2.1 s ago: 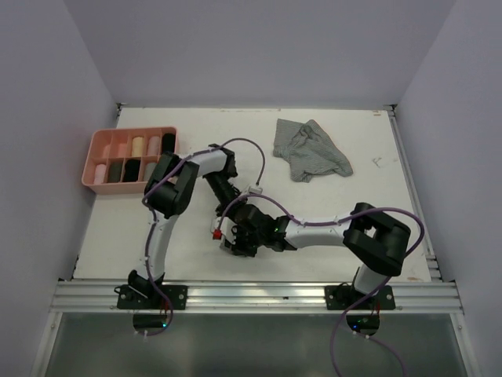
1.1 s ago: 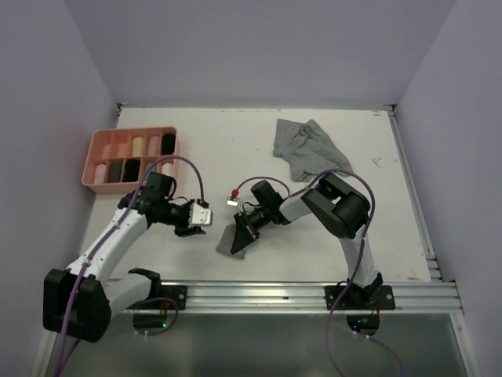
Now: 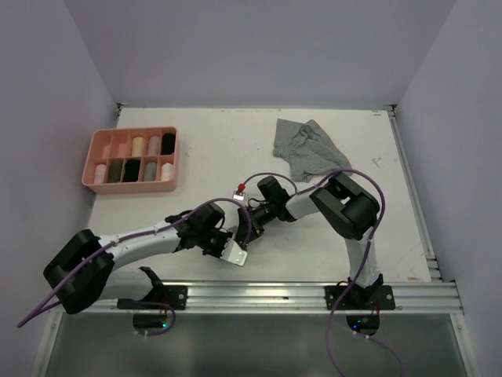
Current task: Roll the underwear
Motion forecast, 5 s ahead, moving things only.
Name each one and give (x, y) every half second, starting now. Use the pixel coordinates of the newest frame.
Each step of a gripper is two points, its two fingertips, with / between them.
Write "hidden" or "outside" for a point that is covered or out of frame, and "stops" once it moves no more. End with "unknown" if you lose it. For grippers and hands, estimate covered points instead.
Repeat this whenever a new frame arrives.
plain grey rolled underwear: (235, 245) (240, 245) (243, 245) (241, 246) (239, 247) (232, 246) (222, 246) (217, 244) (219, 244) stops
robot's left gripper: (229, 251)/(229, 251) (237, 254)/(237, 254) (240, 251)/(240, 251) (239, 252)/(239, 252) (239, 252)/(239, 252) (234, 229)/(236, 234) (193, 124)/(207, 144) (195, 161)/(203, 187) (208, 235)/(205, 254) (218, 245)/(216, 252) (222, 244)/(221, 248)
robot's right gripper: (234, 246)/(238, 245) (257, 191)/(265, 187) (270, 218)/(274, 212) (251, 257)/(254, 243) (244, 259)/(246, 246) (236, 251)/(236, 250) (225, 254)/(225, 252) (221, 252)/(221, 251) (223, 252)/(223, 252) (223, 251)/(223, 251) (227, 249)/(228, 248)

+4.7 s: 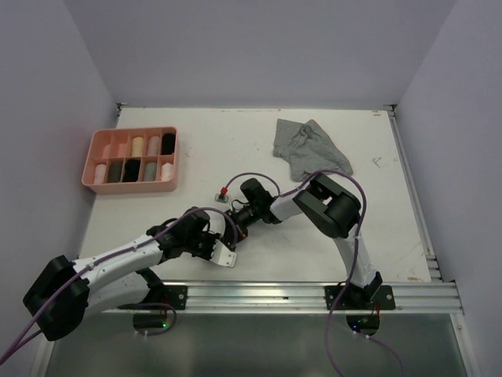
robot's left gripper: (219, 245)/(217, 249) (223, 246)/(222, 249) (226, 246)/(225, 249) (231, 242)/(231, 244) (232, 242)/(232, 244) (232, 243)/(232, 244) (231, 242)/(231, 243) (223, 204)/(225, 212) (190, 164)/(195, 177) (189, 227)/(188, 247) (213, 231)/(208, 250)
robot's right gripper: (223, 250)/(224, 250) (229, 247)/(231, 246) (258, 227)/(263, 224) (263, 227)/(267, 221) (251, 255)/(254, 242) (235, 251)/(238, 237) (233, 245)/(234, 242) (225, 245)/(226, 242) (220, 243)/(220, 240) stops

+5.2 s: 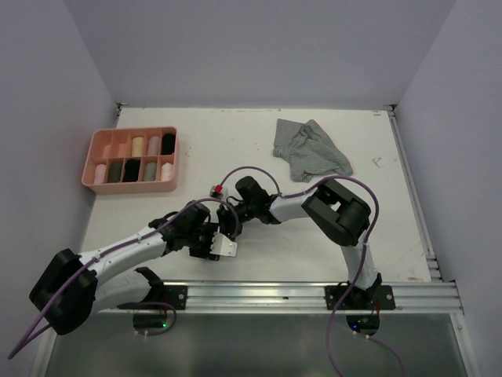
plain grey rolled underwear: (220, 241) (220, 240) (221, 239) (216, 219) (172, 123) (113, 117) (108, 129) (105, 142) (104, 147) stops
robot's left gripper: (214, 234)/(211, 250) (216, 238)/(214, 245) (221, 238)/(219, 243) (220, 218)/(221, 222) (159, 120)/(163, 122) (105, 123)/(110, 124) (98, 130)/(102, 131) (102, 143)/(106, 144) (102, 148)/(107, 149) (99, 145)/(108, 146) (98, 136)/(110, 138)
robot's right gripper: (217, 244)/(217, 242) (220, 243)/(221, 241) (243, 225)/(248, 223) (263, 192)/(280, 186) (276, 182)/(298, 179) (278, 183)/(301, 180) (278, 186)/(301, 183) (281, 193)/(303, 190) stops

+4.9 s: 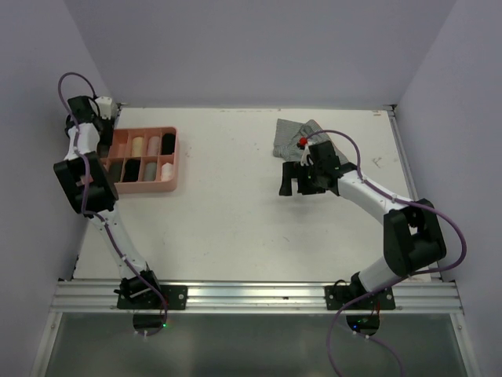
striped boxer shorts with orange trim: (310, 150) (310, 150) (298, 164) (274, 209) (273, 210) (273, 210) (273, 210) (274, 207) (284, 158) (265, 178) (265, 191)
robot's left gripper: (99, 140)/(110, 141) (136, 87)/(152, 98) (166, 125)/(178, 136) (193, 149)/(200, 160) (247, 160)/(252, 168) (267, 160)/(273, 167) (278, 171)/(284, 177) (281, 179)/(281, 179) (268, 122)/(268, 122) (230, 178)/(233, 192) (222, 187)/(225, 201)
robot's right gripper: (281, 193)/(303, 191) (299, 150)/(319, 151) (293, 176)/(295, 176) (275, 218)/(284, 215) (307, 218)/(325, 220) (312, 233)/(329, 237) (320, 229)/(322, 230) (321, 216)/(321, 216) (323, 167)/(323, 167) (302, 193)/(312, 190) (308, 228)/(317, 228)

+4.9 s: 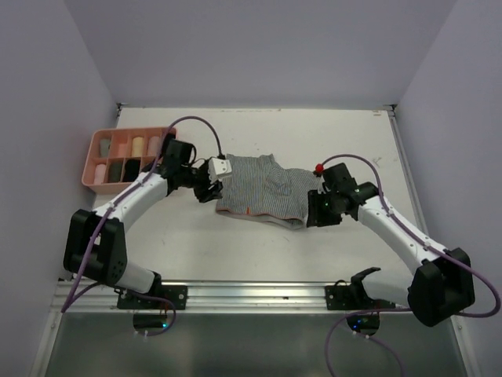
robot's left gripper: (219, 183)/(222, 197) (229, 190)/(229, 203) (231, 188)/(230, 201) (233, 201)/(228, 214) (232, 200)/(231, 202) (219, 204)/(219, 204) (226, 208)/(226, 208) (228, 208)/(228, 208) stops
robot's right gripper: (308, 225)/(317, 224) (304, 228)/(314, 231) (299, 232)/(306, 234) (305, 230)/(305, 230) (306, 229)/(306, 229) (305, 221)/(308, 221) (288, 227)/(301, 232) (289, 227)/(297, 232) (289, 225)/(294, 232) stops

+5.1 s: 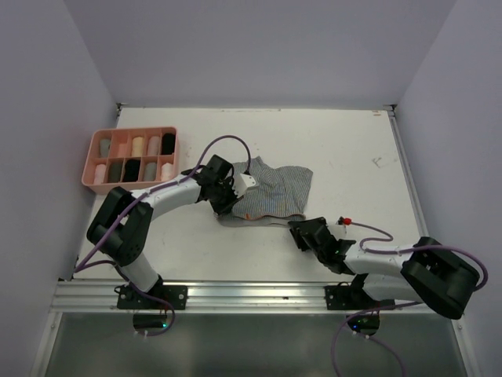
striped boxer shorts with orange trim: (264, 193) (263, 195) (257, 205) (270, 211) (270, 201) (277, 179) (278, 180) (275, 195) (293, 232) (295, 236) (295, 236)
robot's left gripper: (230, 211)/(230, 211) (227, 211)/(227, 211) (211, 226)/(211, 226) (219, 223)/(219, 234) (230, 204)/(232, 215) (240, 217)/(240, 218) (260, 162)/(261, 165) (251, 182)/(251, 182) (269, 200)/(273, 208) (229, 202)/(233, 205) (230, 210)/(235, 212)
robot's right gripper: (290, 223)/(291, 229) (292, 228)/(292, 228) (304, 234)/(304, 234) (309, 231)/(309, 231) (321, 199)/(321, 199) (290, 125)/(305, 132) (307, 173)/(312, 176) (313, 195)/(322, 200) (329, 199)/(339, 204) (321, 184)/(332, 187) (314, 188)/(325, 189)

